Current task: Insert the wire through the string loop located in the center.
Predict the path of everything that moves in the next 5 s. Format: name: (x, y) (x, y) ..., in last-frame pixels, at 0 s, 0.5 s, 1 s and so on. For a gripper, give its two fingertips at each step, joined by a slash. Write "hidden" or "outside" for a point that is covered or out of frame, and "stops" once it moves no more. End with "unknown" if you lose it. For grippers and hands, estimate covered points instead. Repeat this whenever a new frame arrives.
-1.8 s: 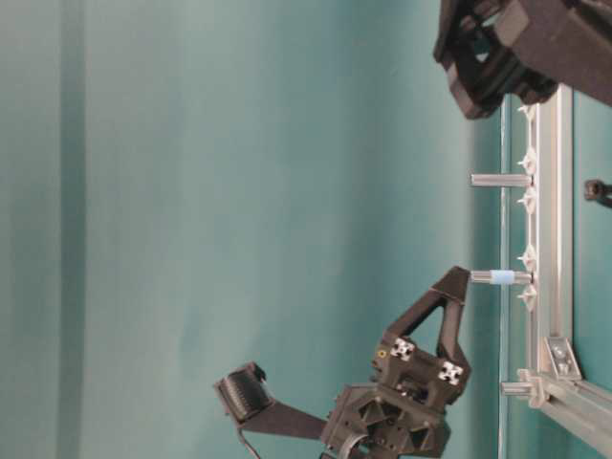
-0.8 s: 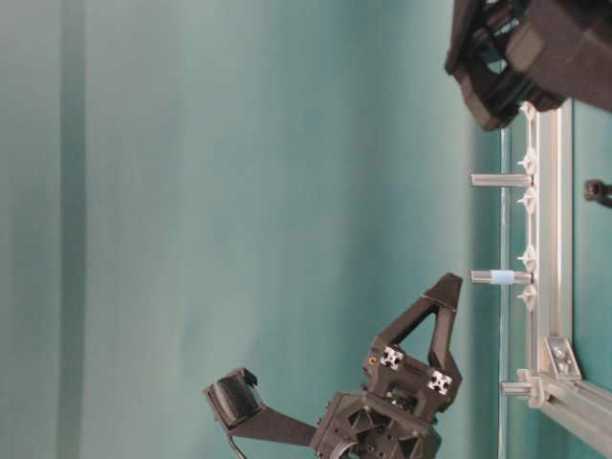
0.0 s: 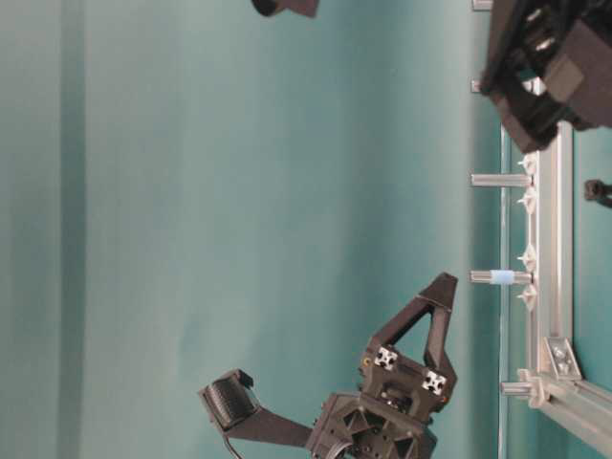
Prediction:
left gripper: (451, 274)/(448, 275) (455, 276)/(453, 277) (459, 278)/(456, 278) (465, 279)/(462, 280) (466, 279)/(464, 280) (466, 279)/(463, 280) (467, 280)/(465, 281) stops

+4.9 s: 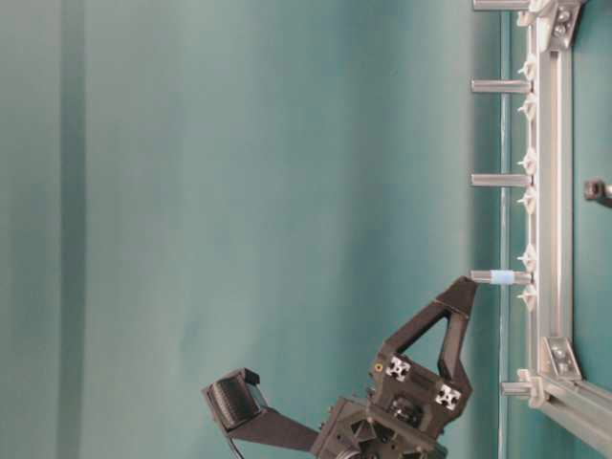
left gripper: (471, 278)/(469, 279) (471, 278)/(469, 279) (471, 278)/(469, 279) (471, 278)/(469, 279) (471, 278)/(469, 279) (472, 278)/(470, 279) (478, 280)/(475, 281) (499, 286)/(495, 287) (526, 292)/(520, 293) (563, 292)/(586, 301) (586, 296)/(610, 310)

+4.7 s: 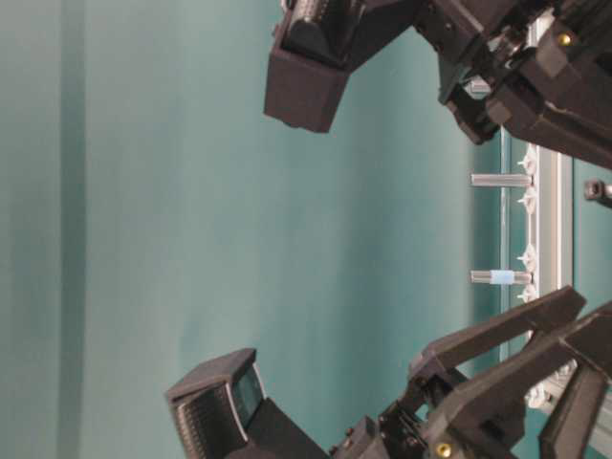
left gripper: (578, 293)/(610, 304) (591, 298)/(610, 314) outside outside outside outside outside outside outside outside outside

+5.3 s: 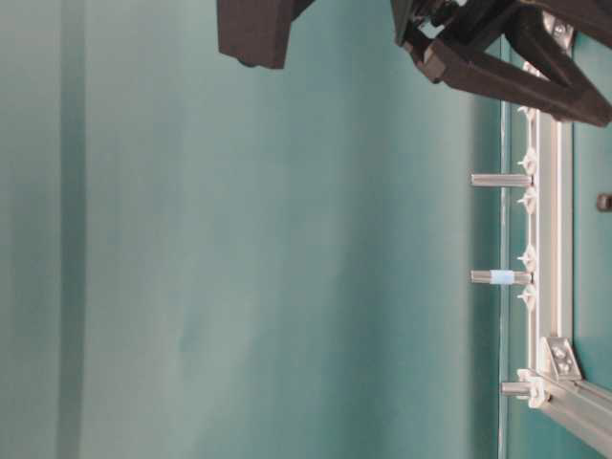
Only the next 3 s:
right gripper: (609, 121)/(610, 77) (609, 121)/(610, 77) (609, 121)/(610, 77) (609, 121)/(610, 77) (573, 123)/(599, 81) (500, 118)/(554, 80) (446, 99)/(488, 61)

